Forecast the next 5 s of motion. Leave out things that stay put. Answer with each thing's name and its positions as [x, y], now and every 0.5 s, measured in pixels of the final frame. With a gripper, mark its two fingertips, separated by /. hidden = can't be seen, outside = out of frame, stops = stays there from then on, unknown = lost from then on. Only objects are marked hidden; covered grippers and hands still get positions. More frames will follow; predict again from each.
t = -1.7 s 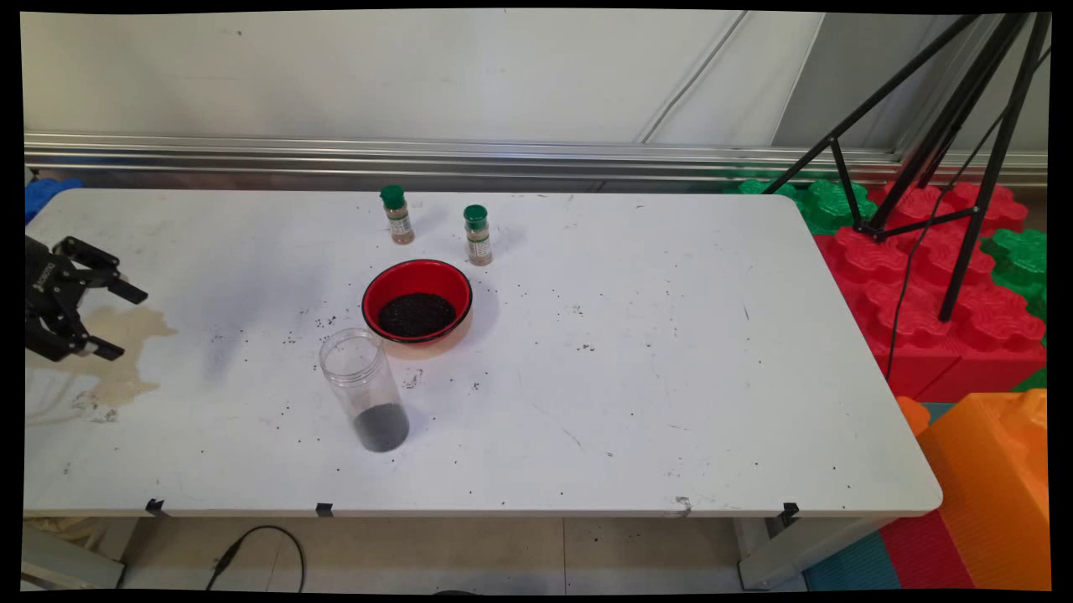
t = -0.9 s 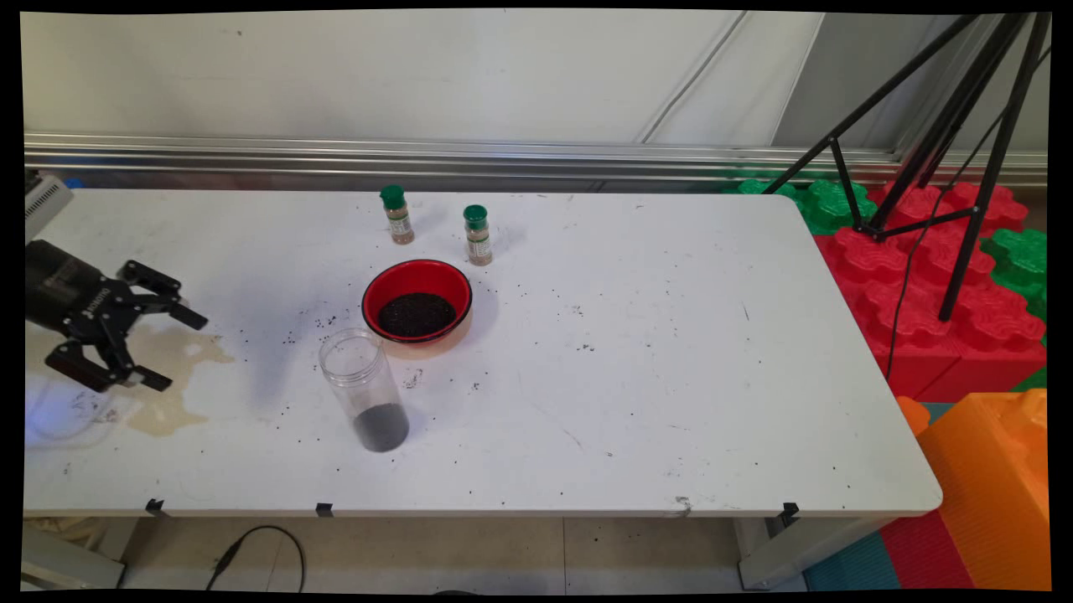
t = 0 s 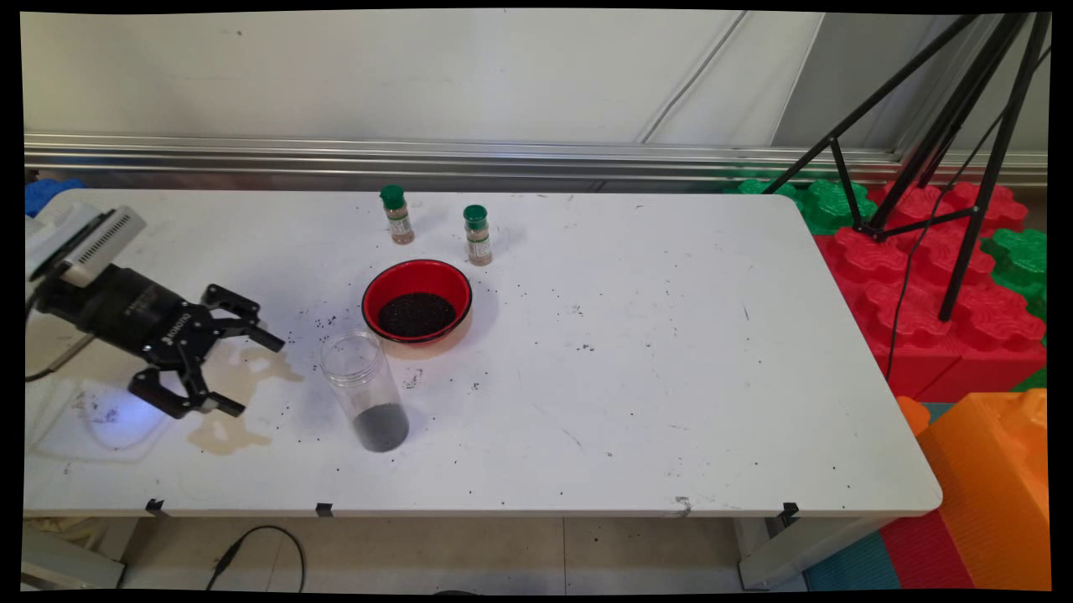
clear plastic jar: [365, 390] [365, 390] [366, 390] [367, 390] [369, 390] [378, 389] [384, 387] [386, 380] [395, 347] [409, 299] [424, 252]
black robot gripper: [282, 347]/[243, 410] [324, 351]/[284, 417] [352, 356]/[315, 422] [375, 361]/[341, 427] [399, 365]/[367, 432] [409, 366]/[380, 431] [411, 375]/[396, 414] [413, 369]/[397, 408] [422, 340]/[405, 378] [436, 295]/[421, 331] [451, 248]/[440, 281]

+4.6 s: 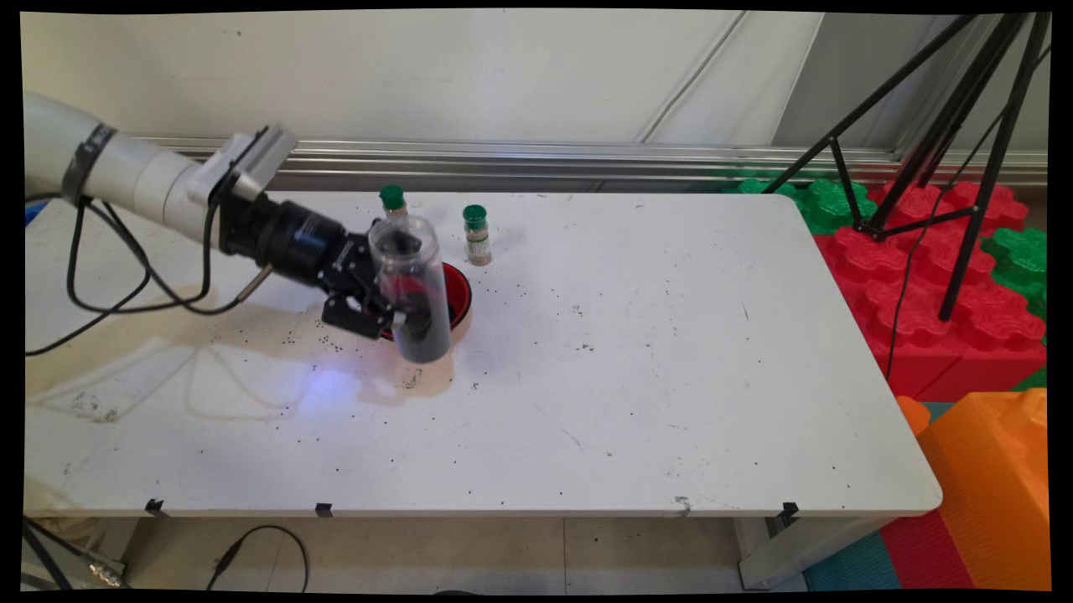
clear plastic jar: [412, 288] [427, 243] [438, 201] [442, 176] [441, 170] [440, 174] [438, 176] [436, 179] [436, 184] stops
black robot gripper: [439, 285]/[424, 320] [453, 239]/[445, 271] [463, 197]/[458, 225] [466, 172]/[462, 200] [464, 164]/[459, 195] [463, 164]/[457, 198] [463, 163]/[456, 201] [462, 164]/[455, 202] [462, 166]/[454, 204] [463, 171]/[455, 205] [465, 179]/[457, 208]

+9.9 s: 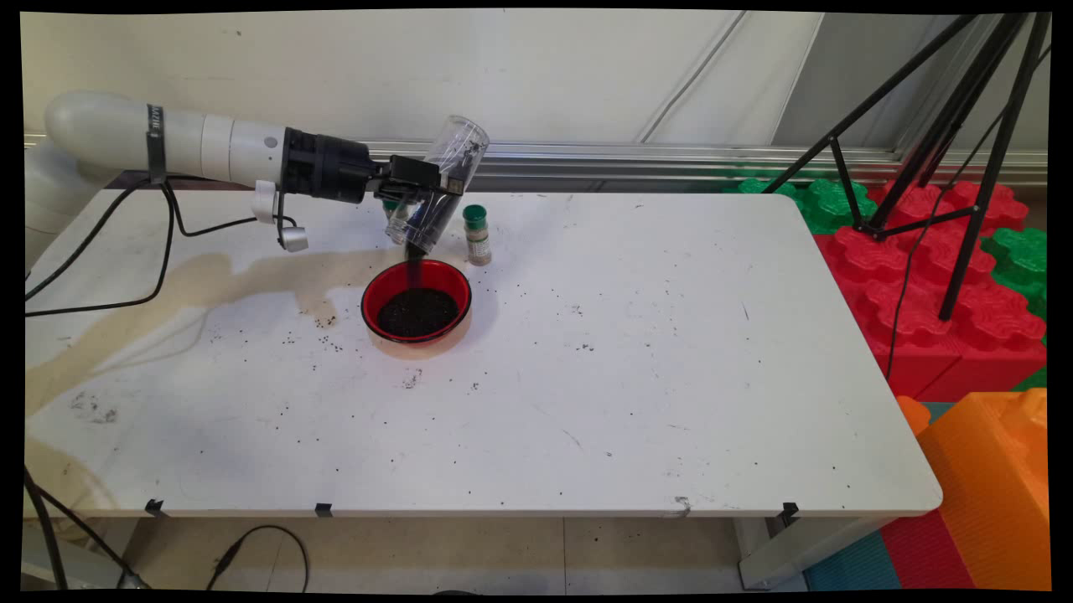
clear plastic jar: [439, 183] [439, 180] [439, 177] [438, 174] [434, 172] [432, 169] [429, 165] [424, 160] [419, 157] [416, 167] [416, 169]
black robot gripper: [463, 189]/[458, 193] [463, 186]/[458, 190] [462, 184]/[457, 187] [460, 183]/[455, 186] [457, 182]/[452, 184] [455, 180]/[450, 182] [453, 176]/[448, 178] [447, 173]/[443, 173] [442, 171]/[439, 171] [440, 179]/[437, 180] [441, 178]/[438, 180]

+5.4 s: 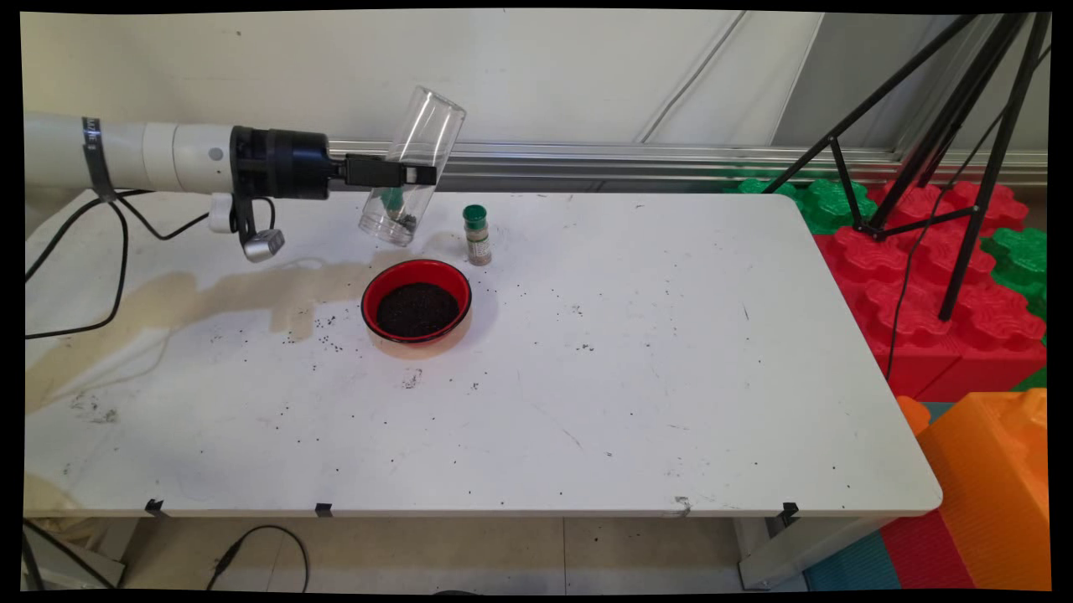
clear plastic jar: [412, 168] [409, 172] [407, 174] [405, 168] [399, 164] [393, 163] [388, 163] [383, 176] [378, 198] [370, 235] [362, 277]
black robot gripper: [436, 174]/[433, 179] [435, 170]/[431, 183] [435, 162]/[428, 189] [433, 150]/[425, 187] [429, 141]/[419, 186] [425, 147]/[416, 189] [421, 153]/[414, 193] [415, 170]/[408, 208] [409, 195]/[401, 230] [400, 229]/[390, 266] [392, 268]/[379, 307]

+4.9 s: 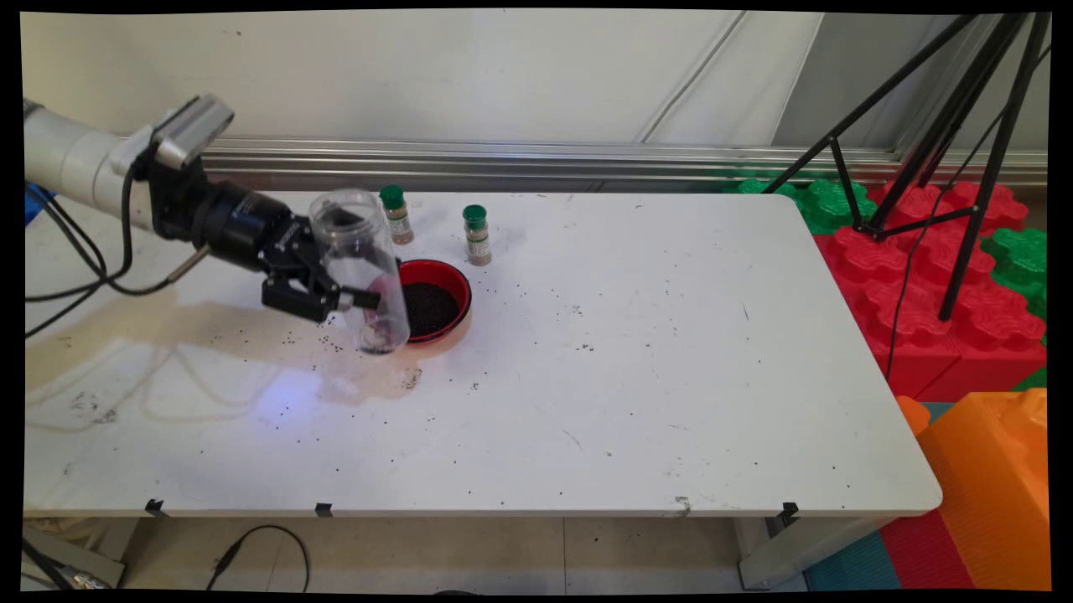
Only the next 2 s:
clear plastic jar: [362, 271] [361, 312] [363, 342] [365, 362] [365, 370]
black robot gripper: [392, 263]/[379, 301] [391, 301]/[377, 341] [393, 330]/[378, 370] [396, 350]/[379, 391] [397, 358]/[379, 400]

